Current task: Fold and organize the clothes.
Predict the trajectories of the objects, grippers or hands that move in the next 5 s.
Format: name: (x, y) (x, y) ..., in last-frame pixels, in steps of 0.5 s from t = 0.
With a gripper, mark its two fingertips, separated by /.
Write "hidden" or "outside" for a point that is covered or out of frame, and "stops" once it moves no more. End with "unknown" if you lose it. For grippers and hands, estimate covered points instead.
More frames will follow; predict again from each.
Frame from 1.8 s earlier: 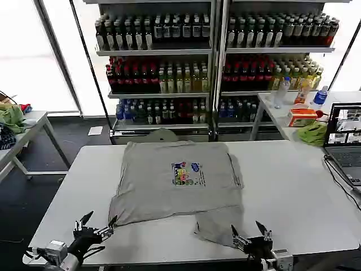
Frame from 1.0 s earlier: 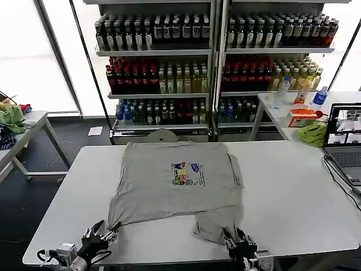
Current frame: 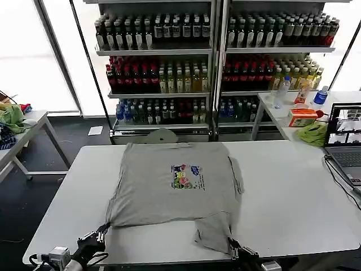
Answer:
gray printed shirt: (178, 188) (175, 195) (175, 190) (175, 184) (174, 180) stops
robot's left gripper: (110, 224)/(110, 224) (100, 231)/(100, 231) (95, 231)/(95, 231) (100, 212)/(100, 212) (108, 196)/(108, 196) (103, 183)/(120, 185) (101, 181)/(118, 183) (99, 191)/(117, 193) (103, 199)/(121, 200) (113, 201)/(114, 201) (112, 205)/(113, 205)
robot's right gripper: (233, 237)/(233, 237) (232, 241)/(232, 241) (229, 225)/(229, 225) (227, 200)/(227, 200) (223, 182)/(223, 182) (213, 177)/(231, 173) (217, 173)/(235, 170) (225, 183)/(244, 180) (233, 194)/(243, 193) (233, 200)/(233, 200) (230, 202)/(230, 202)

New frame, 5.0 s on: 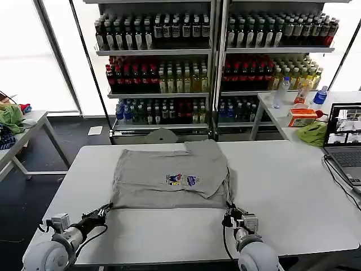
gray printed shirt: (173, 178) (171, 183) (169, 194) (167, 203) (166, 206) stops
robot's left gripper: (112, 205)/(113, 205) (108, 211)/(108, 211) (100, 222)/(100, 222) (84, 238)/(104, 238) (73, 244)/(95, 244) (68, 216)/(88, 218) (87, 190)/(104, 192) (99, 173)/(114, 174) (102, 169)/(117, 170) (105, 172)/(116, 173) (109, 178)/(110, 178)
robot's right gripper: (230, 202)/(230, 202) (230, 206)/(230, 206) (230, 218)/(230, 218) (224, 229)/(243, 223) (230, 221)/(250, 215) (225, 183)/(242, 178) (212, 153)/(227, 150) (204, 151)/(212, 150) (201, 154)/(201, 154) (198, 154)/(198, 154) (198, 153)/(198, 153)

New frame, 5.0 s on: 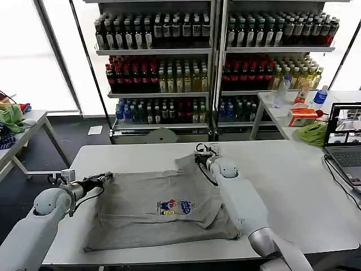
gray printed shirt: (166, 206) (166, 206) (164, 206) (162, 205) (161, 212) (162, 217) stops
robot's left gripper: (109, 178)/(110, 178) (110, 178)/(110, 178) (106, 168)/(106, 168) (101, 166)/(101, 166) (99, 178)/(99, 178) (92, 204)/(110, 208) (88, 217)/(107, 221) (72, 205)/(93, 205) (84, 212)/(104, 210) (102, 217)/(103, 217) (106, 219)/(106, 219)
robot's right gripper: (198, 153)/(198, 153) (197, 153)/(197, 153) (202, 147)/(202, 147) (212, 150)/(212, 150) (219, 173)/(219, 173) (212, 206)/(230, 203) (223, 198)/(242, 195) (244, 177)/(266, 174) (249, 183)/(271, 178) stops

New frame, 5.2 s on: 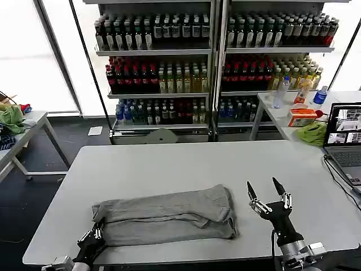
gray printed shirt: (164, 218) (147, 217) (130, 216) (118, 216) (127, 217) (136, 219) (141, 220) stops
robot's left gripper: (105, 220)/(105, 220) (90, 219)/(90, 219) (44, 205)/(44, 205) (69, 182)/(69, 182) (115, 190)/(115, 190) (143, 200)/(144, 200) (150, 207)/(151, 207) (146, 208)/(164, 209) (141, 200)/(160, 201) (107, 195)/(126, 195) (100, 210)/(118, 209)

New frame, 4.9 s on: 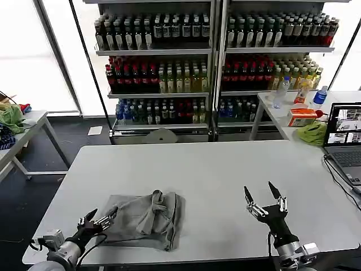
gray printed shirt: (142, 221) (142, 221) (142, 221) (122, 218) (55, 205) (66, 201) (84, 198) (113, 199) (137, 200) stops
robot's left gripper: (100, 207)/(118, 206) (113, 214)/(113, 214) (118, 215)/(118, 215) (108, 210)/(108, 210) (45, 193)/(45, 193) (20, 168)/(21, 168) (81, 185)/(81, 186) (134, 184)/(152, 183) (159, 174)/(176, 172) (144, 155)/(161, 152) (117, 158)/(134, 156)
robot's right gripper: (248, 185)/(269, 181) (248, 185)/(269, 181) (249, 184)/(269, 181) (250, 181)/(271, 178) (250, 180)/(270, 176) (250, 179)/(270, 175) (249, 180)/(269, 178) (238, 186)/(258, 182) (215, 187)/(233, 184) (184, 186)/(200, 183) (158, 187)/(174, 185)

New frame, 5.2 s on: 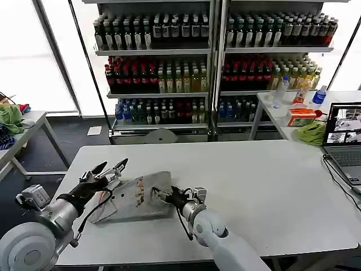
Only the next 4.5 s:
gray printed shirt: (134, 200) (147, 199) (161, 198) (171, 197) (175, 196) stops
robot's left gripper: (110, 162)/(128, 160) (105, 169)/(123, 166) (100, 171)/(119, 169) (102, 173)/(120, 171) (100, 174)/(119, 171) (101, 177)/(120, 174) (99, 178)/(118, 174) (98, 177)/(117, 174) (98, 178)/(118, 177) (83, 185)/(106, 186)
robot's right gripper: (157, 189)/(172, 187) (162, 189)/(162, 189) (173, 187)/(173, 187) (196, 187)/(210, 188) (214, 180)/(230, 179) (192, 174)/(209, 169) (186, 182)/(202, 176) (184, 174)/(201, 168) (207, 161)/(226, 156) (234, 183)/(255, 178)

